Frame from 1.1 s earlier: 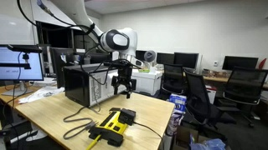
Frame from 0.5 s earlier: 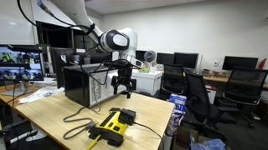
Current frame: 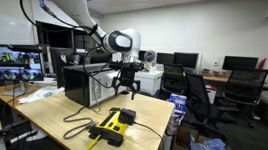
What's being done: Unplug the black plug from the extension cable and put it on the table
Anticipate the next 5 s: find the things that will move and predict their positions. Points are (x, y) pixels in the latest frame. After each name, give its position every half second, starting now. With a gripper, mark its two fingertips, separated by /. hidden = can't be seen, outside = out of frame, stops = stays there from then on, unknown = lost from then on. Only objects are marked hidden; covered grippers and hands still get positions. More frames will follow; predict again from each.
black power adapter plug: (127, 117) (127, 117) (127, 117) (127, 117) (127, 117) (127, 117) (127, 117) (127, 117) (127, 117) (127, 115) (127, 110)
gripper: (132, 100)/(117, 96) (137, 101)/(121, 99) (138, 103)/(123, 103) (136, 105)/(125, 108) (135, 106)/(126, 110) (133, 107)/(125, 111) (130, 111)/(122, 116) (125, 118)/(118, 123) (124, 119)/(120, 122) (124, 118)/(120, 121) (126, 110)/(123, 114)

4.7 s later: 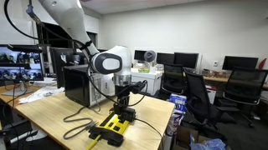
black power adapter plug: (127, 114) (127, 109) (127, 105) (131, 106) (135, 116) (136, 120) (137, 124) (146, 131) (160, 141) hidden hidden
gripper: (124, 116)/(121, 120) (126, 109)/(123, 112) (124, 108)/(120, 111) (130, 109)/(126, 113) (133, 119)/(129, 123) (136, 123)/(131, 126) (135, 126)/(130, 129) (135, 127)/(130, 130) (138, 120)/(127, 126) (136, 113)/(124, 117) (132, 105)/(120, 106)

